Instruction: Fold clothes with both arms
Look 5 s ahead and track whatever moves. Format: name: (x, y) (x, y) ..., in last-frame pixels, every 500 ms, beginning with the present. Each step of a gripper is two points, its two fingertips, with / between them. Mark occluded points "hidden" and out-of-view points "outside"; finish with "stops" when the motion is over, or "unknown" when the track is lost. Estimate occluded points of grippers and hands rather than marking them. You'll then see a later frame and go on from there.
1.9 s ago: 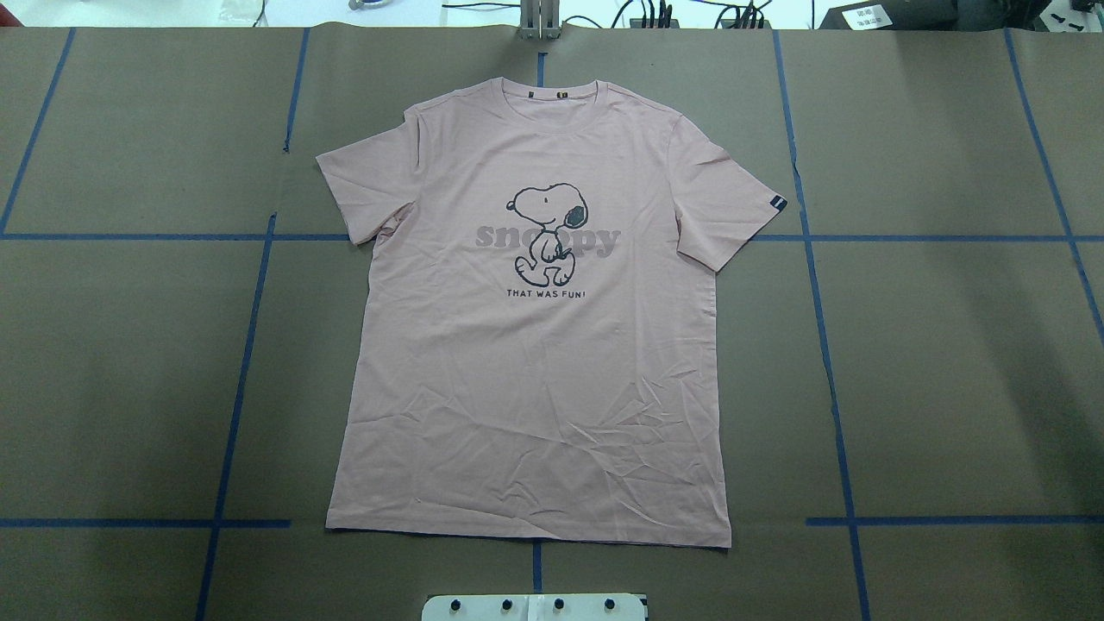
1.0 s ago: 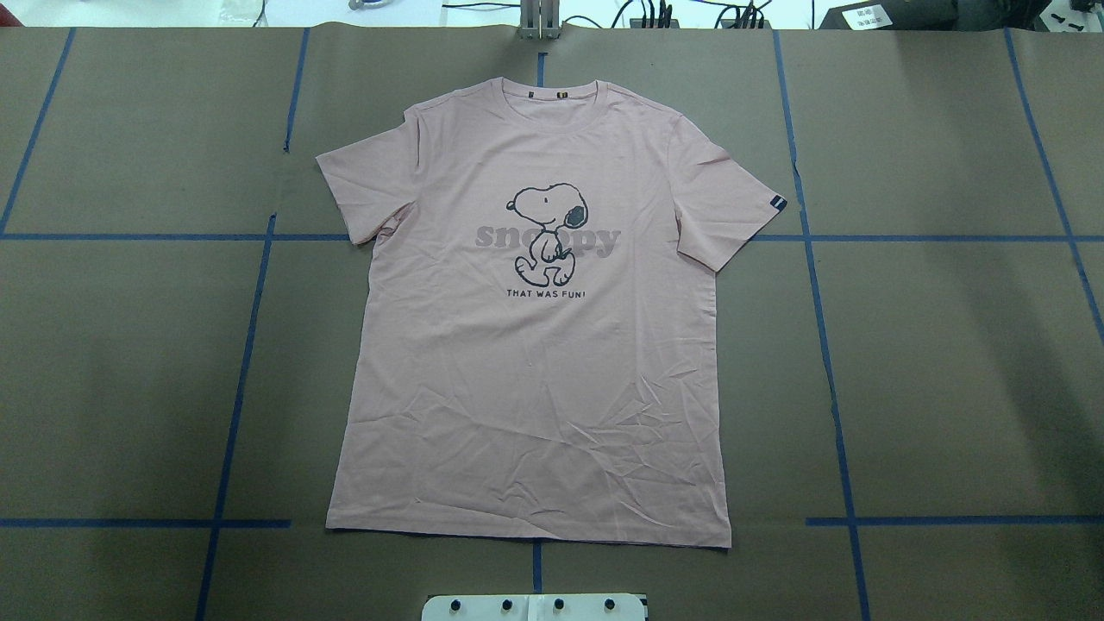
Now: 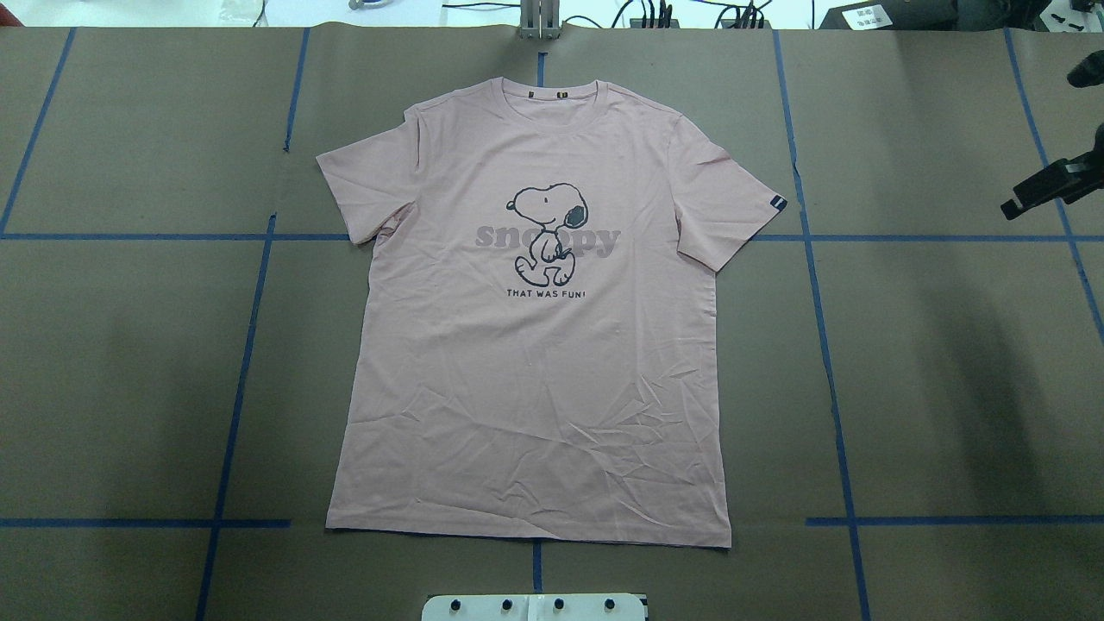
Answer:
robot's left gripper: outside outside outside outside outside outside outside outside outside/(18, 141) (159, 113)/(216, 117) (278, 124)/(329, 130)
robot's right gripper: (1005, 214)/(1058, 200) (828, 176)/(882, 174) (769, 187)/(816, 196) (769, 196)/(802, 206) (770, 200)/(795, 207) (772, 204)/(779, 206) (736, 189)/(737, 189) (670, 170)/(671, 170) (638, 153)/(663, 162) (629, 143)/(684, 163) (675, 164)/(730, 188)

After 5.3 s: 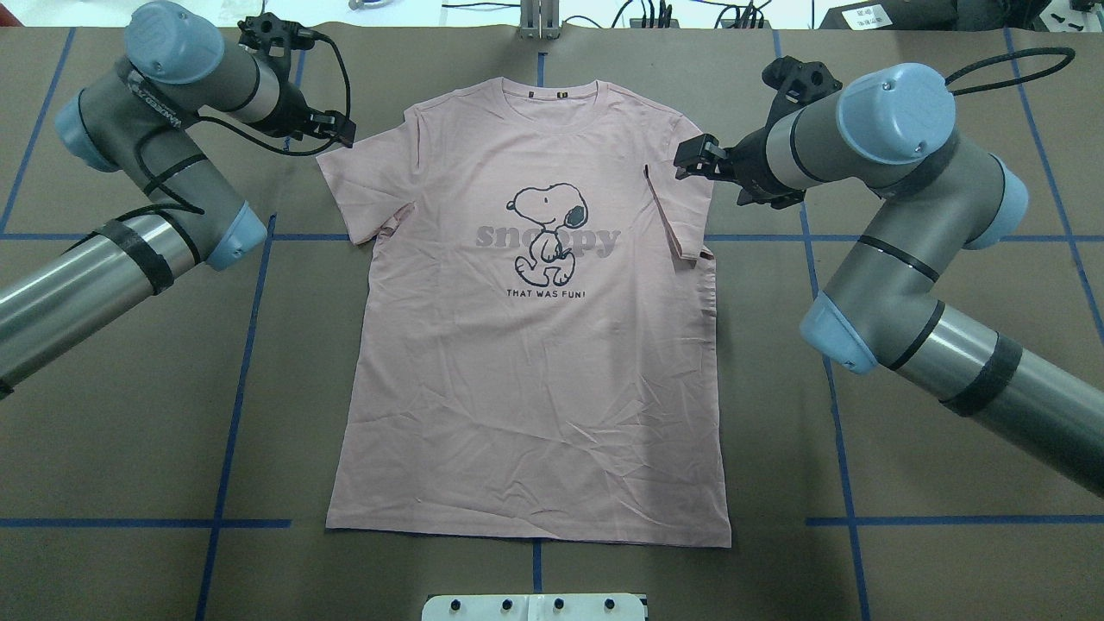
robot's left gripper: (305, 135)/(352, 143) (317, 146)/(353, 153) (321, 153)/(344, 157) (352, 143)/(353, 144) (414, 147)/(414, 147) (437, 134)/(437, 134) (433, 135)/(454, 135) (376, 155)/(427, 155) (347, 211)/(396, 208) (344, 223)/(393, 219) (345, 222)/(394, 218)
robot's right gripper: (681, 174)/(737, 198) (682, 177)/(738, 200) (677, 176)/(733, 201) (676, 176)/(732, 202) (675, 178)/(731, 203) (673, 177)/(728, 203) (671, 178)/(727, 203) (632, 206)/(686, 238) (593, 336)/(650, 369) (654, 454)/(703, 487) (684, 502)/(718, 528)

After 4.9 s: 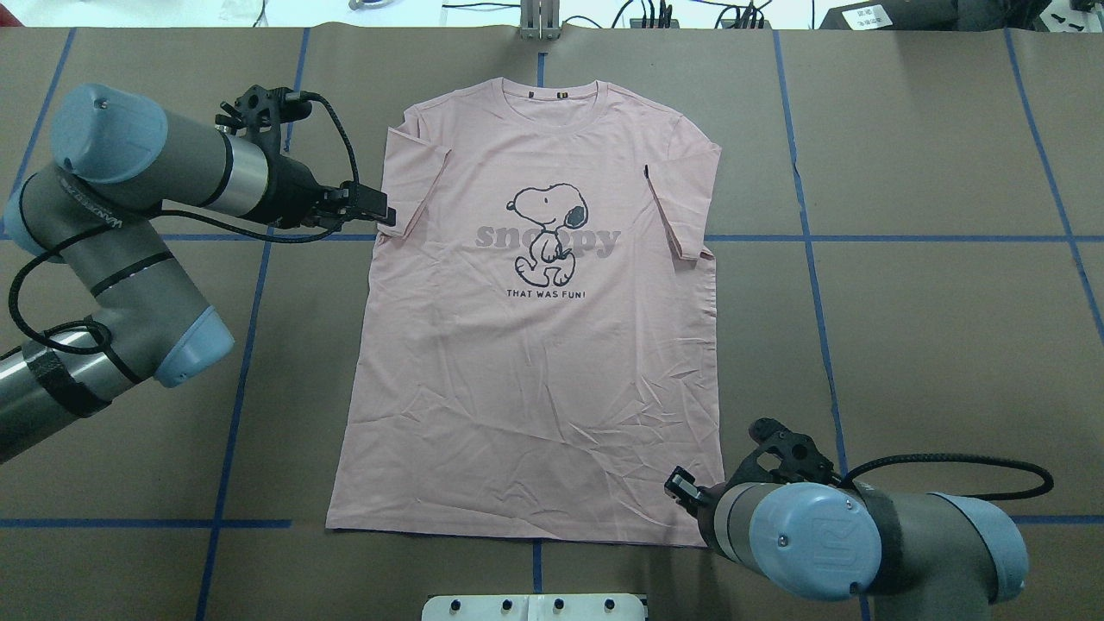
robot's left gripper: (345, 223)/(394, 218) (346, 221)/(395, 217) (347, 221)/(396, 216) (347, 220)/(396, 216) (347, 219)/(397, 214) (347, 219)/(397, 212) (314, 300)/(364, 286) (315, 431)/(372, 415) (322, 513)/(376, 494) (328, 534)/(369, 519) (325, 534)/(363, 521)
robot's right gripper: (681, 496)/(717, 523) (700, 516)/(736, 544) (709, 527)/(745, 555) (710, 537)/(745, 564) (724, 550)/(724, 550) stops

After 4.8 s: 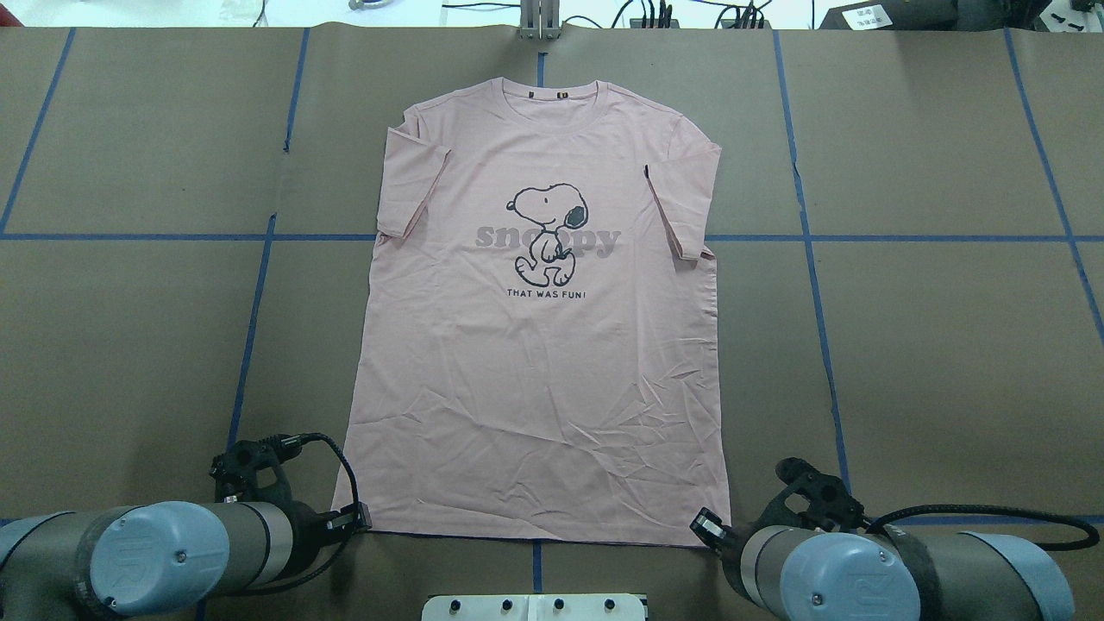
pink Snoopy T-shirt: (538, 323) (538, 323) (538, 323) (545, 342) (548, 337) (549, 300) (549, 255) (545, 236) (543, 223) stops
robot's left gripper: (327, 534)/(365, 520) (330, 532)/(358, 522) (347, 523)/(348, 522) (344, 550)/(344, 550) (359, 551)/(360, 551) (394, 382)/(394, 381) (375, 223)/(376, 223) (367, 147)/(368, 147) (382, 130)/(383, 130) stops
robot's right gripper: (721, 546)/(721, 547) (722, 546)/(723, 546) (722, 545)/(723, 545) (748, 565)/(748, 565) (763, 541)/(763, 541) (735, 414)/(735, 414) (723, 255)/(723, 256) (722, 177)/(722, 177) (711, 149)/(711, 149) (711, 134)/(711, 134) (708, 135)/(709, 135)

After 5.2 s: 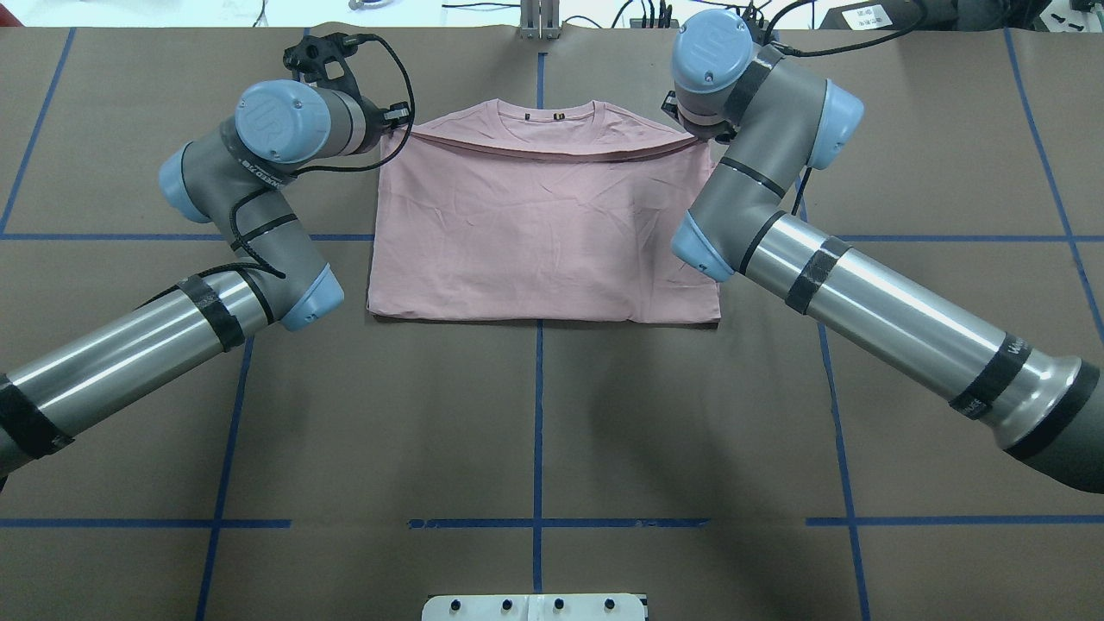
pink Snoopy T-shirt: (545, 217) (545, 217) (545, 217) (545, 217) (545, 217) (545, 217) (551, 224) (571, 248) (597, 308) (624, 372) (651, 436)
robot's left gripper: (390, 125)/(391, 125) (359, 105)/(388, 97) (306, 122)/(353, 98) (294, 134)/(340, 111) (290, 138)/(336, 116) (290, 139)/(336, 116) (289, 139)/(335, 117) (291, 137)/(337, 115) (314, 132)/(360, 108) (358, 203)/(406, 176) (397, 328)/(453, 301)
robot's right gripper: (701, 138)/(707, 140) (676, 131)/(720, 147) (687, 206)/(743, 233) (686, 267)/(735, 300) (692, 288)/(734, 317) (695, 303)/(729, 327) (710, 317)/(712, 319) (736, 355)/(737, 356) (761, 541)/(762, 541) outside (752, 496)/(810, 546)

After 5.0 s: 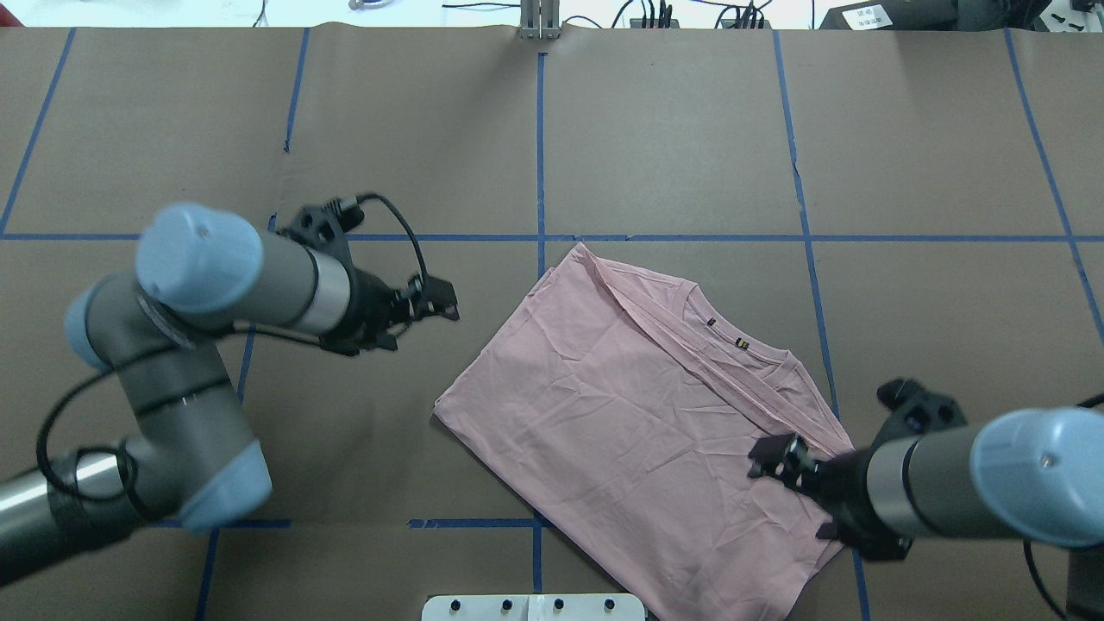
pink Snoopy T-shirt: (654, 442) (654, 442) (654, 442) (654, 442) (654, 442) (654, 441) (625, 414) (572, 363) (523, 304) stops
robot's left gripper: (401, 342)/(457, 316) (420, 427)/(473, 407) (424, 430)/(472, 413) (428, 423)/(470, 408) (430, 421)/(463, 410) (449, 413)/(450, 412) (424, 336)/(425, 336) (419, 183)/(420, 183) (395, 134)/(417, 127) (371, 152)/(410, 139) (372, 156)/(412, 143)
robot's right gripper: (754, 479)/(813, 530) (762, 392)/(820, 445) (762, 390)/(819, 442) (761, 391)/(818, 443) (758, 393)/(816, 444) (756, 395)/(814, 445) (756, 395)/(813, 445) (761, 384)/(817, 435) (722, 376)/(777, 426) (629, 396)/(679, 445) (598, 418)/(644, 464)

